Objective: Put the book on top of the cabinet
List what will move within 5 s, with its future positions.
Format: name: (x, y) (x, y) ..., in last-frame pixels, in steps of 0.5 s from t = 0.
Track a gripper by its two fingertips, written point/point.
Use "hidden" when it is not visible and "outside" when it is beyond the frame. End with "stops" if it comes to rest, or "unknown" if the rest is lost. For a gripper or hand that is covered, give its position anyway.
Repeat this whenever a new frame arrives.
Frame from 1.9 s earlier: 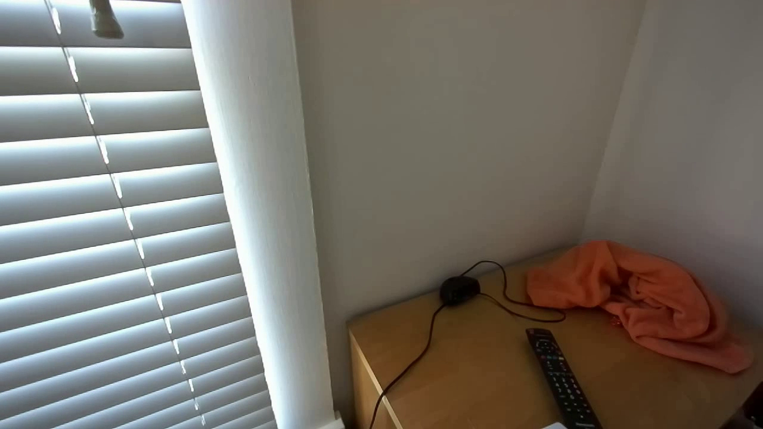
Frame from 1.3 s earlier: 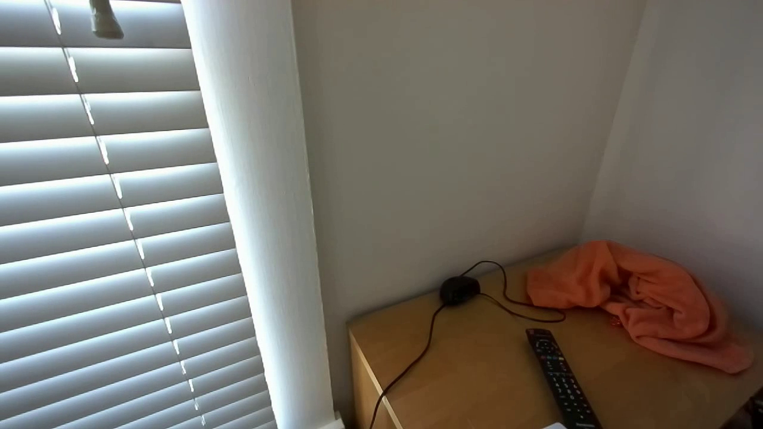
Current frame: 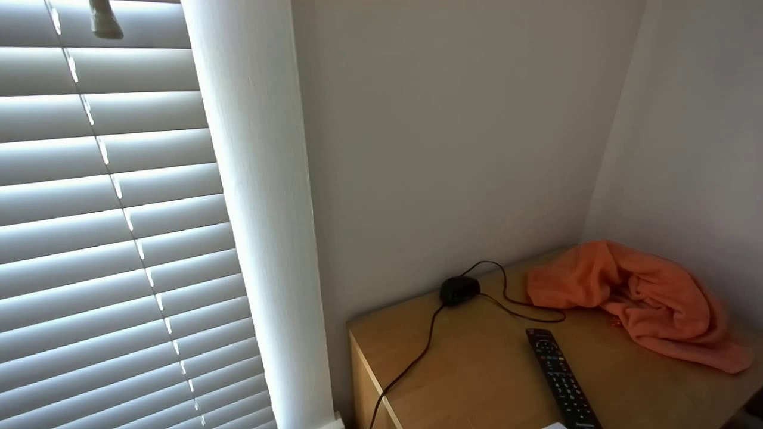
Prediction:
teal hardcover book: hidden hidden hidden (756, 376) (725, 357) (713, 349) (716, 350) (701, 363) (679, 380) (674, 385) (674, 385)
black robot gripper: outside outside outside outside (733, 324)/(739, 340) (734, 324)/(740, 340) (743, 326)/(748, 342) (738, 343)/(753, 362) (729, 365)/(757, 389) (728, 354)/(758, 396) (732, 326)/(762, 367)

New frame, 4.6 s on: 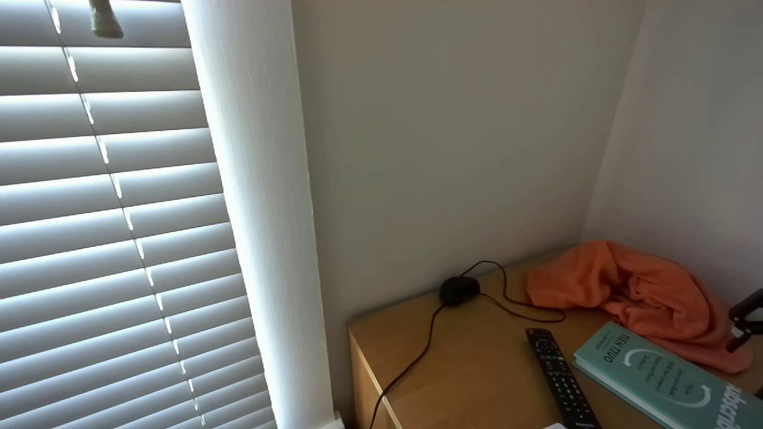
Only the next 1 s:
black robot gripper: (728, 349)/(758, 396) (733, 321)/(762, 361) (734, 304)/(762, 342)

